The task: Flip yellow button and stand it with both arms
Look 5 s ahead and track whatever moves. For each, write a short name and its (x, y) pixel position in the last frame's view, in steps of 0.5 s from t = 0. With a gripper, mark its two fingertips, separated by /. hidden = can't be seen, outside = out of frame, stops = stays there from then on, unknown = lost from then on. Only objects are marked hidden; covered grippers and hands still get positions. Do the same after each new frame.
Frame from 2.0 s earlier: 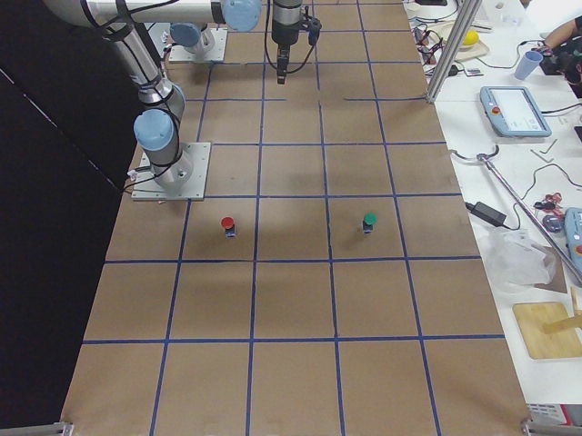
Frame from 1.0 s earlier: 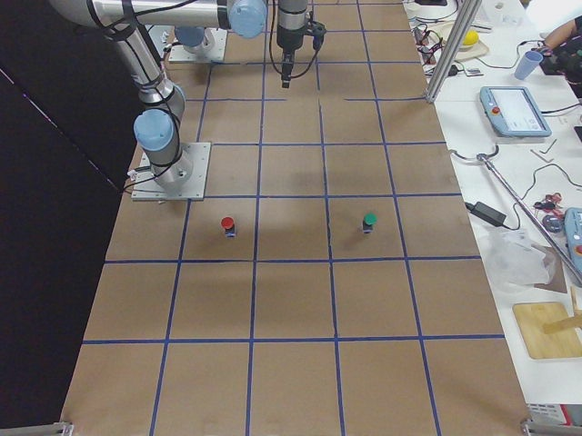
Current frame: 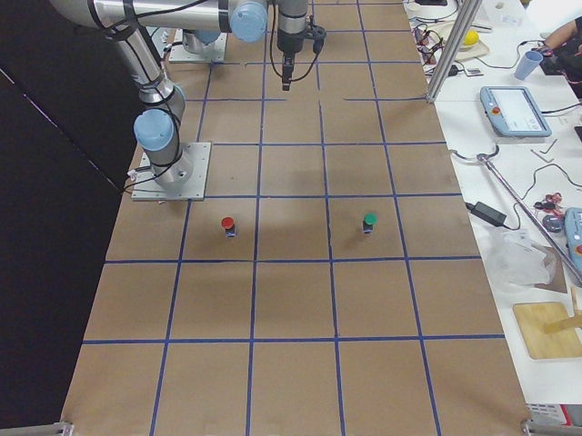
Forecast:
robot's left gripper: outside outside (303, 1)/(286, 3) (303, 3)/(286, 5) (301, 6)/(286, 7) (297, 9)/(289, 9) (301, 7)/(294, 7) (307, 3)/(300, 3) (303, 6)/(297, 4) (299, 7)/(295, 1) (300, 6)/outside
robot's right gripper: (288, 71)/(285, 89) (286, 66)/(283, 84) (286, 60)/(284, 78) (286, 61)/(283, 79) (286, 61)/(283, 79) (285, 62)/(283, 80) (286, 62)/(283, 80) (286, 64)/(282, 82) (288, 62)/(282, 80) (305, 37)/(289, 57) (316, 20)/(294, 38)

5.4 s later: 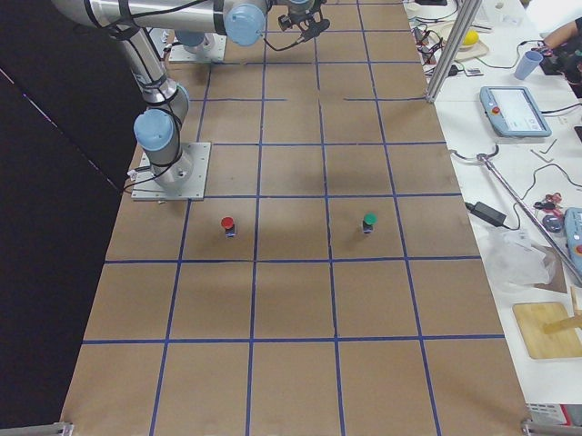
robot's left gripper: (305, 6)/outside (307, 6)/outside (307, 6)/outside (306, 5)/outside (306, 5)/outside (306, 5)/outside (308, 8)/outside (302, 10)/outside (299, 14)/outside (303, 13)/(293, 10) outside/(303, 1)
robot's right gripper: (315, 9)/(291, 24) (316, 1)/(291, 13) outside/(296, 10) (321, 2)/(296, 13) (317, 4)/(300, 12) (314, 6)/(303, 11) (317, 10)/(305, 15) (323, 40)/(312, 47) (317, 79)/(310, 89) (304, 119)/(302, 131) (295, 157)/(299, 167)

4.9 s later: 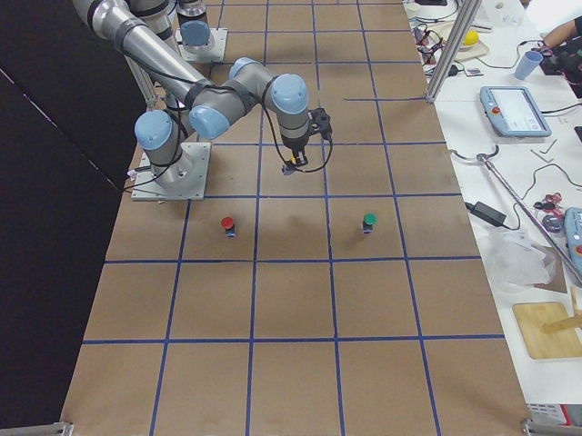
yellow push button: (289, 166) (293, 188) (297, 209) (301, 215) (300, 220) (298, 222) stops
robot's left gripper: outside/(302, 2) outside outside outside outside outside outside outside outside outside outside
robot's right gripper: (297, 152)/(300, 163) (288, 180)/(296, 189) (295, 202)/(305, 209) (298, 203)/(309, 208) (296, 208)/(307, 212) (293, 212)/(304, 216) (292, 212)/(303, 216) (286, 209)/(309, 219) (286, 185)/(305, 203) (292, 156)/(300, 180) (305, 129)/(299, 153)

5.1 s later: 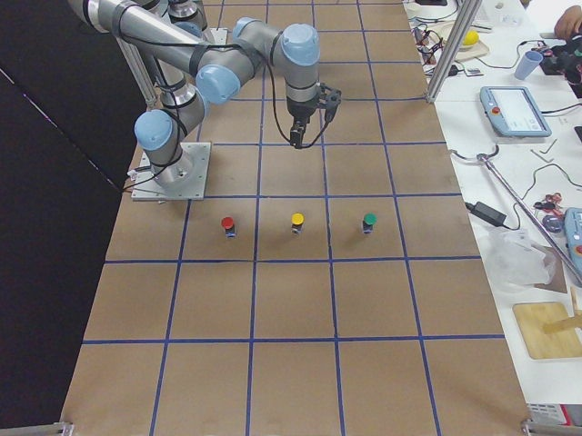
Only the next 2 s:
robot's right gripper: (306, 124)/(299, 148) (310, 90)/(298, 110) (305, 68)/(294, 85) (292, 58)/(284, 74) (291, 64)/(284, 80)

